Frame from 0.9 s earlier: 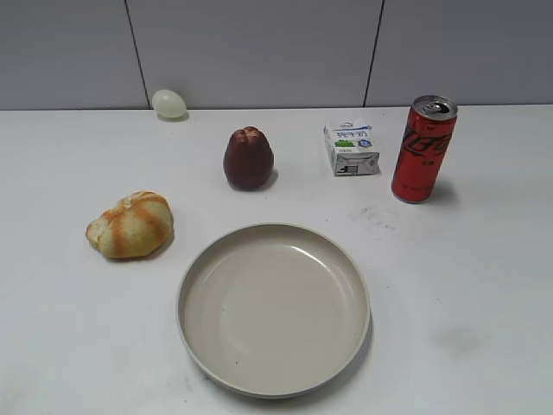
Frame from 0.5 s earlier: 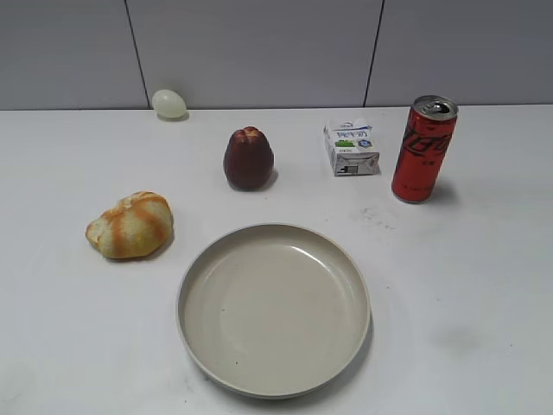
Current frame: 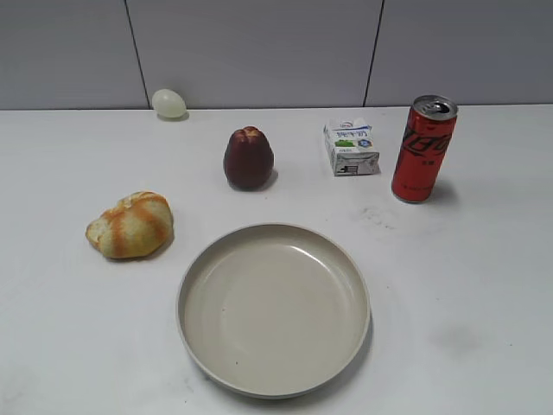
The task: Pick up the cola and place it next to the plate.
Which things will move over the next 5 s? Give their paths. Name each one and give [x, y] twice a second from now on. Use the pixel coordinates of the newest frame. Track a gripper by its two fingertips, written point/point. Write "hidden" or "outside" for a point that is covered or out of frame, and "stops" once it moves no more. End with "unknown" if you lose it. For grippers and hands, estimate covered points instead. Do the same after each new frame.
red cola can: [424, 149] [424, 149] [424, 149] [424, 149] [424, 149] [424, 147] [418, 102] [326, 83] [303, 121] [281, 160] [275, 170]
robot's right gripper: outside outside [516, 56]/outside [434, 60]/[489, 61] [411, 103]/[460, 103] [405, 130]/[450, 130] [409, 71]/[451, 72] [295, 62]/[339, 57] [254, 151]/[294, 142] [243, 130]/[292, 121] [362, 24]/[411, 26]

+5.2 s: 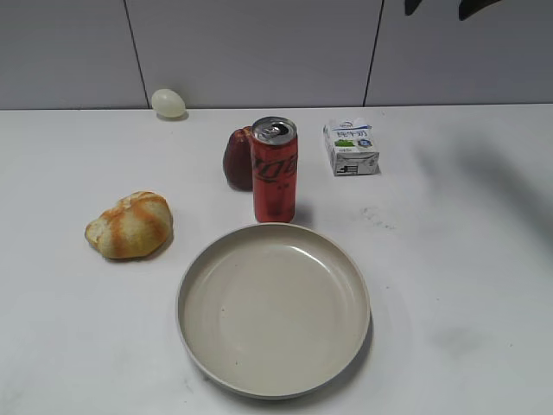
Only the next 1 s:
robot's right gripper: [410, 13]/[460, 17] [472, 35]/[525, 41] outside

